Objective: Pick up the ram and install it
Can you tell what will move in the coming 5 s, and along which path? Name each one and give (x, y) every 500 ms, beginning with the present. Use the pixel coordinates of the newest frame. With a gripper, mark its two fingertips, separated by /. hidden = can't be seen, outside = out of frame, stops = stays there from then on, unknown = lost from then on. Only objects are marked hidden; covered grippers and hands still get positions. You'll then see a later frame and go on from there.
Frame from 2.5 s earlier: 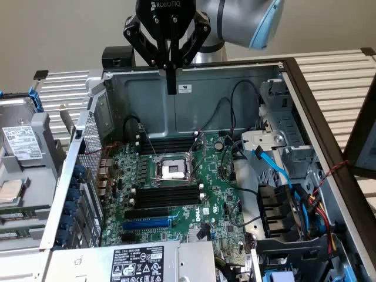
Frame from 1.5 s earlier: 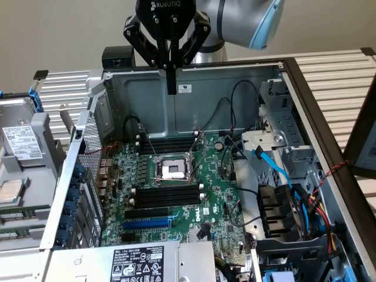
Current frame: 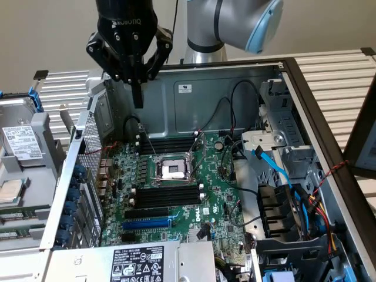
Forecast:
black Robotiq gripper: (136, 108)/(141, 108) (121, 112)/(126, 112) (106, 117)/(111, 116) (94, 120)/(99, 119) (78, 124)/(83, 123) (62, 127)/(67, 127) (47, 131)/(51, 131) (34, 136)/(39, 136) (22, 140)/(27, 140) (9, 145)/(13, 145) (0, 149)/(0, 149)

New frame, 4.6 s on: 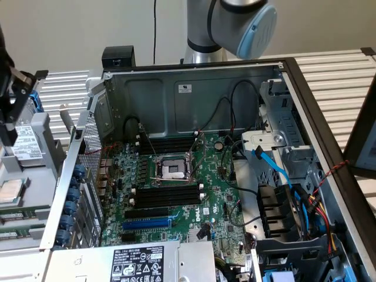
black Robotiq gripper: (6, 146)/(11, 146) (0, 149)/(0, 149) outside outside outside outside outside outside outside outside outside

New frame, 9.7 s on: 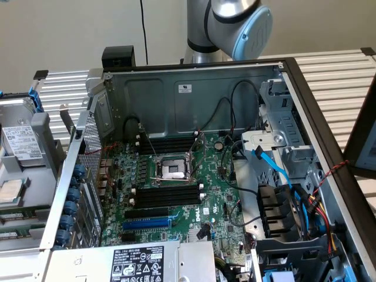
black Robotiq gripper: outside outside outside (0, 212)/(2, 201) (0, 214)/(4, 203) (0, 217)/(5, 205) (2, 220)/(7, 209) (4, 224)/(10, 213) (8, 226)/(13, 214) (12, 228)/(16, 216) (16, 229)/(19, 218)

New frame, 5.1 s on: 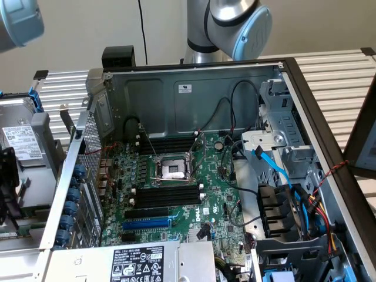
black Robotiq gripper: (16, 230)/(19, 218) (18, 230)/(21, 218) (19, 231)/(22, 219) (20, 231)/(23, 219) (21, 231)/(24, 220) stops

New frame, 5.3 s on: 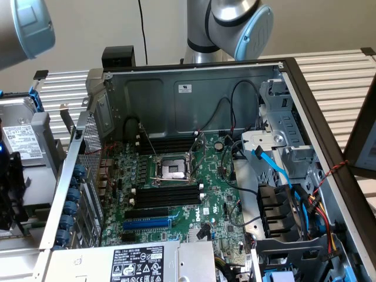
green RAM stick: (16, 233) (16, 232) (16, 231) (16, 230) (16, 227) (15, 225) (15, 223) (11, 214) (8, 204) (5, 194) (2, 188)
black Robotiq gripper: (23, 233)/(25, 221) (23, 231)/(25, 223) (24, 230)/(25, 225) (24, 228)/(24, 225) (23, 225)/(23, 223) (22, 223)/(22, 221) (21, 221)/(21, 219) (16, 212)/(16, 209) (10, 202)/(10, 200) (4, 193)/(4, 191) (0, 186)/(0, 184)

